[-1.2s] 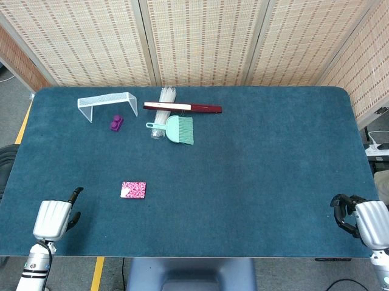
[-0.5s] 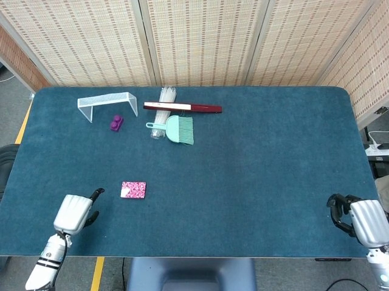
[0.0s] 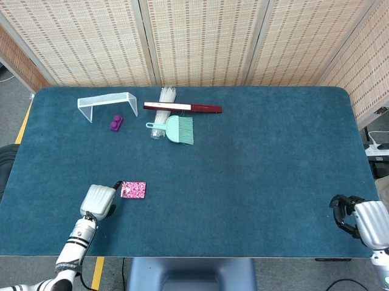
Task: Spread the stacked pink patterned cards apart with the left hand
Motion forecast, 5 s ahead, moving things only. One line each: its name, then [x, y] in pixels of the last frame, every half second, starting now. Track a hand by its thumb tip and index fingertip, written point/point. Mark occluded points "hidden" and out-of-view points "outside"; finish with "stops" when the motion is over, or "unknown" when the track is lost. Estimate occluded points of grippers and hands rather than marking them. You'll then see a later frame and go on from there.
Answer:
pink patterned card: [133, 190] [133, 190] [133, 190] [133, 190] [133, 190] [135, 190] [123, 187] [109, 184] [100, 182] stops
left robot hand: [115, 206]/[121, 182] [123, 197]/[125, 178] [126, 194]/[127, 178] [127, 193]/[129, 179] [126, 193]/[129, 179] [127, 192]/[130, 179] [118, 192]/[119, 177] [106, 191]/[105, 175] [94, 187]/[96, 172] [100, 192]/[101, 171] [117, 197]/[118, 175]

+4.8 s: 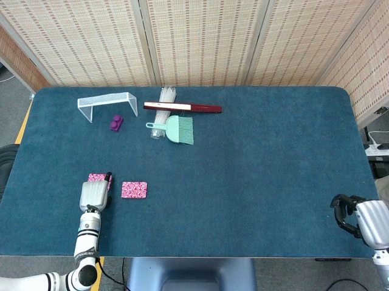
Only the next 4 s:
pink patterned card: [134, 190] [134, 190] [135, 189] [136, 189] [134, 190] [124, 193] [101, 206] [98, 209] [98, 209]
left robot hand: [110, 197]/[110, 173] [127, 198]/[129, 178] [129, 195]/[130, 179] [129, 195]/[130, 180] [126, 195]/[127, 181] [117, 199]/[117, 183] [94, 211]/[95, 196] [91, 214]/[91, 199] [92, 216]/[92, 196]

